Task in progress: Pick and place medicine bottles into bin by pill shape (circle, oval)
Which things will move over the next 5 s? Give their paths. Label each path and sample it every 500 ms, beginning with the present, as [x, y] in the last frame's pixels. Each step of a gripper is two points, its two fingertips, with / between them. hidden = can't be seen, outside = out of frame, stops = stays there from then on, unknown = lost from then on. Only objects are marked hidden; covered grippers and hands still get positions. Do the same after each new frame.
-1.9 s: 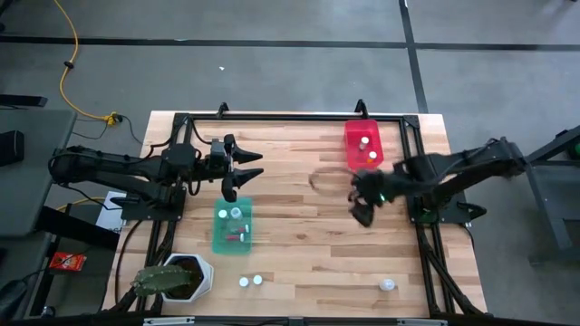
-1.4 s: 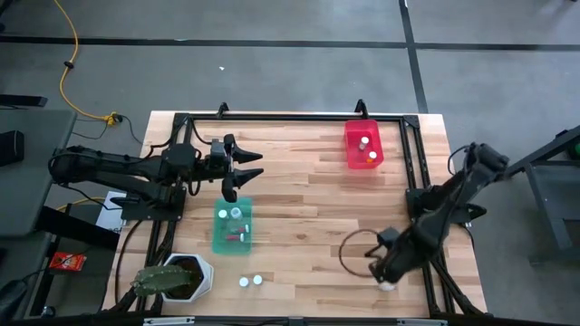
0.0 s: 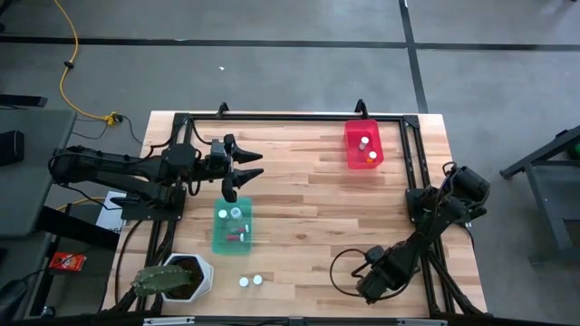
large white medicine bottle: hidden hidden hidden [329, 177] [312, 166] [298, 143] [316, 104] [303, 151] [301, 168] [318, 162] hidden
robot's right gripper: [384, 286]/[393, 281] [371, 265]/[377, 261] [354, 194]/[355, 189] [337, 179]/[336, 174] [315, 171]/[316, 162] [307, 147]/[304, 140] [321, 113]/[324, 102] [306, 165]/[302, 154] [317, 167]/[310, 155] [312, 164]/[310, 154] [352, 155]/[353, 148]

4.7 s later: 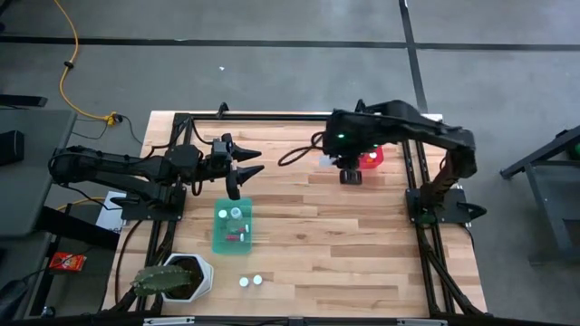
large white medicine bottle: [327, 159] hidden hidden hidden hidden hidden [358, 154] stops
robot's left gripper: [262, 154]/[264, 166] [261, 152]/[264, 163] [261, 151]/[264, 163] [261, 152]/[264, 164] [261, 153]/[264, 165] [262, 155]/[264, 167] [263, 160]/[264, 171] [263, 161]/[264, 173] [254, 200]/[251, 216] [262, 240]/[264, 258] [249, 267]/[252, 285]
robot's right gripper: [333, 163]/[333, 155] [365, 151]/[367, 145] [362, 154]/[365, 149] [357, 157]/[362, 149] [345, 151]/[351, 143] [314, 159]/[315, 147] [316, 179]/[316, 168] [316, 184]/[316, 171] [316, 182]/[316, 170] [316, 185]/[316, 174] [317, 187]/[318, 175]

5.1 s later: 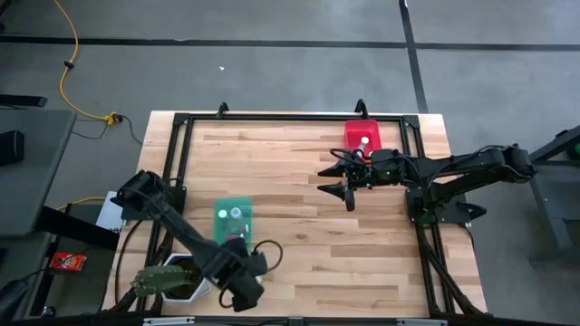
robot's left gripper: [247, 267]/[250, 286] [244, 274]/[246, 293] [245, 274]/[246, 292] [246, 277]/[247, 290] [244, 280]/[244, 286] [245, 232]/[247, 240] [274, 206]/[275, 214] [289, 192]/[290, 199] [275, 190]/[276, 197] [231, 215]/[231, 222] [229, 223]/[228, 230]
robot's right gripper: [317, 187]/[318, 175] [318, 186]/[319, 175] [318, 186]/[319, 175] [318, 186]/[319, 175] [318, 187]/[319, 175] [318, 187]/[320, 176] [319, 199]/[318, 186] [320, 206]/[318, 193] [319, 204]/[318, 191] [319, 202]/[318, 189] [319, 200]/[318, 187]

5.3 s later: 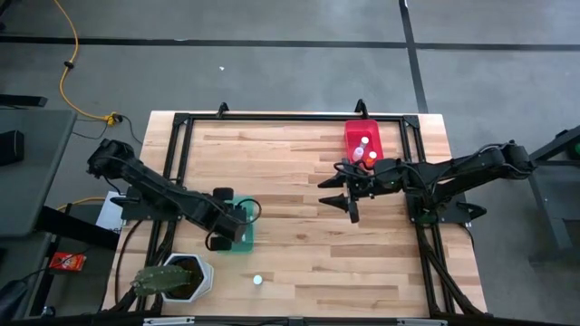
robot's left gripper: [232, 216]/[231, 223] [225, 225]/[225, 232] [226, 224]/[226, 231] [220, 221]/[221, 228] [228, 221]/[228, 229] [224, 219]/[224, 227] [229, 218]/[229, 230] [278, 214]/[277, 230] [287, 209]/[288, 224] [285, 221]/[284, 237] [269, 269]/[263, 285]

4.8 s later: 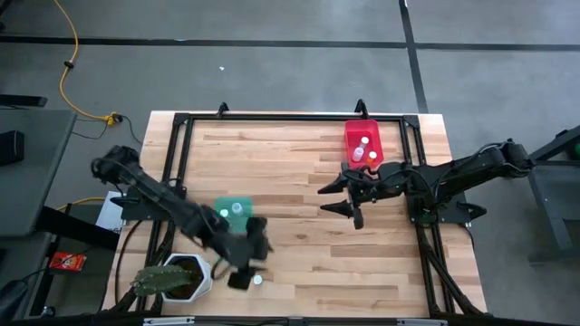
white-capped vial with pink pills: [257, 280] hidden hidden hidden hidden [278, 216] [278, 198] [278, 181] [256, 202] hidden hidden
robot's left gripper: [273, 252]/[268, 268] [262, 275]/[256, 290] [260, 271]/[255, 286] [260, 273]/[256, 286] [260, 273]/[257, 279] [278, 223]/[277, 231] [274, 179]/[275, 185] [273, 176]/[274, 182] [265, 200]/[264, 207] [233, 216]/[232, 223] [237, 219]/[235, 226]
robot's right gripper: [320, 207]/[318, 193] [322, 210]/[320, 197] [321, 208]/[320, 195] [321, 208]/[320, 195] [321, 208]/[320, 194] [321, 208]/[320, 194] [319, 199]/[320, 186] [318, 196]/[319, 182] stops

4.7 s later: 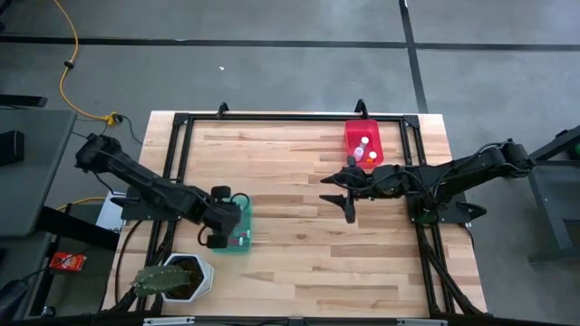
robot's left gripper: [232, 217]/[231, 224] [237, 219]/[236, 226] [237, 219]/[235, 231] [260, 174]/[262, 190] [273, 166]/[274, 180] [274, 171]/[274, 187] [265, 174]/[265, 175] [238, 166]/[238, 166] [225, 175]/[225, 175] [227, 185]/[227, 185] [228, 186]/[228, 186]
robot's right gripper: [319, 196]/[320, 182] [319, 194]/[320, 181] [319, 194]/[321, 181] [319, 194]/[321, 181] [317, 189]/[319, 175] [316, 178]/[319, 165] [316, 180]/[319, 166] stops

